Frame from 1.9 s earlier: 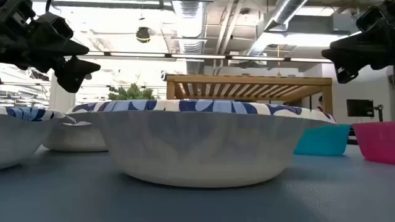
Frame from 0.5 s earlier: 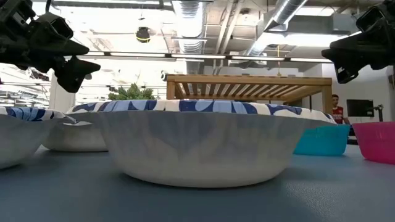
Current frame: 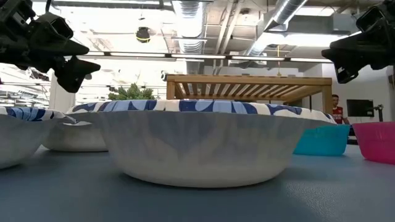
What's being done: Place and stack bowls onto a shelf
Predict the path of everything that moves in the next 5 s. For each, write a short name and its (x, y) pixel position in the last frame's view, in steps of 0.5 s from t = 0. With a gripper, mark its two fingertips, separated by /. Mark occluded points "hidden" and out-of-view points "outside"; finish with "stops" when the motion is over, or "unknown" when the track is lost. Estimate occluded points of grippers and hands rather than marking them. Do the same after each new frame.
teal plastic bowl: (319, 139) (319, 139) (319, 139) (319, 139) (319, 139) (319, 139) (319, 139) (319, 139) (319, 139) (323, 117) (318, 97)
pink plastic bowl: (386, 142) (386, 142) (386, 142) (386, 142) (386, 142) (386, 142) (386, 142) (386, 142) (386, 142) (391, 141) (394, 139)
robot's left gripper: (98, 67)/(87, 52) (100, 68)/(92, 52) (105, 64)/(102, 45) (104, 28)/(99, 9) (98, 10)/outside outside (111, 10)/outside (110, 14)/outside (109, 16)/outside (109, 18)/(113, 3) (108, 20)/(113, 4)
robot's right gripper: (328, 50)/(320, 57) (328, 50)/(320, 57) (328, 50)/(320, 57) (327, 40)/(321, 52) outside (319, 19)/(319, 26) (326, 82)/(336, 85) (317, 120)/(333, 125) (332, 138)/(345, 139) (336, 143)/(337, 143) (315, 68)/(315, 68)

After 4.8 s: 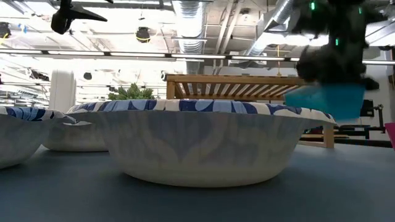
teal plastic bowl: (325, 104) (307, 86) (290, 69) (285, 68) (282, 71) (280, 75) stops
pink plastic bowl: (394, 139) (394, 139) (394, 139) (394, 139) (394, 139) (394, 139) (394, 139) (394, 139) (394, 139) (391, 116) (356, 57)
robot's right gripper: (331, 115)/(332, 115) (297, 41)/(298, 41) (294, 70)/(295, 70) (288, 83)/(289, 83) (287, 77)/(295, 79) (318, 45)/(329, 51) (364, 63)/(375, 78) outside outside outside (368, 53)/(368, 53)

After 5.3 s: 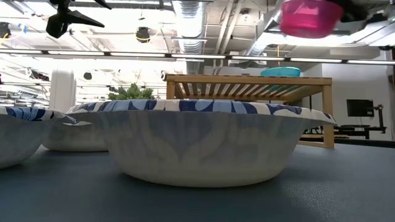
pink plastic bowl: (310, 19) (294, 42) (281, 61) (280, 69) stops
robot's left gripper: (105, 25)/(111, 10) (105, 26)/(111, 11) (105, 26)/(111, 10) (105, 26)/(111, 10) (105, 26)/(111, 10) (104, 28)/(110, 13) (104, 28)/(110, 13) (103, 31)/(109, 16) stops
robot's right gripper: (317, 35)/(317, 36) (292, 50)/(292, 50) (290, 67)/(290, 68) (287, 73)/(290, 74) (289, 61)/(295, 63) (332, 1)/(334, 13) outside outside outside outside outside

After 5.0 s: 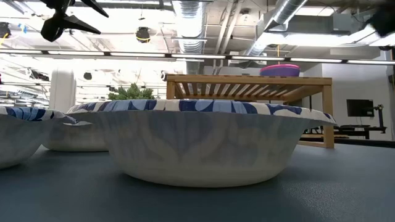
orange plastic bowl: hidden hidden (280, 30) (280, 54) (280, 65) (280, 69) stops
robot's right gripper: outside (302, 24)/(302, 24) (283, 41)/(283, 41) (287, 65)/(287, 65) (288, 72)/(290, 73) (287, 65)/(294, 69) (302, 24)/(309, 32) (382, 25)/(381, 42) outside outside outside

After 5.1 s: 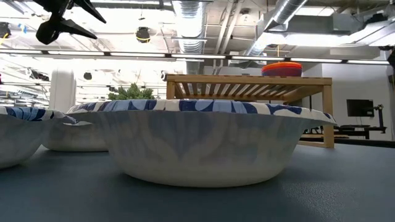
green plastic bowl: hidden hidden (297, 15) (288, 34) (284, 53) (284, 58) (285, 63) (285, 67) (285, 67) hidden hidden
robot's left gripper: (98, 37)/(106, 24) (98, 38)/(105, 24) (98, 38)/(105, 24) (98, 38)/(105, 24) (98, 38)/(105, 24) (98, 38)/(105, 24) (98, 38)/(105, 24) (98, 38)/(105, 24) (97, 38)/(105, 25) (95, 41)/(102, 28) (92, 45)/(99, 33)
robot's right gripper: outside (393, 74)/(393, 75) (302, 36)/(302, 36) (289, 42)/(290, 42) (291, 66)/(291, 66) (290, 70)/(292, 71) (285, 67)/(293, 70) (274, 38)/(280, 45) (267, 14)/(273, 25) (280, 43)/(293, 56) (246, 114)/(263, 126)

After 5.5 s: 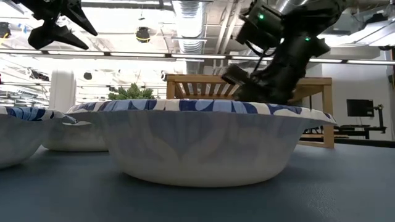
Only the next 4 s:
blue-patterned paper bowl: hidden hidden (206, 14) (206, 33) (205, 52) (207, 70) stops
robot's right gripper: (233, 137)/(249, 147) (237, 122)/(238, 122) (230, 33)/(230, 33) (229, 38)/(230, 38) (227, 50)/(227, 50) (227, 67)/(228, 68) (227, 68)/(230, 70) (227, 61)/(234, 65) (206, 28)/(207, 34)

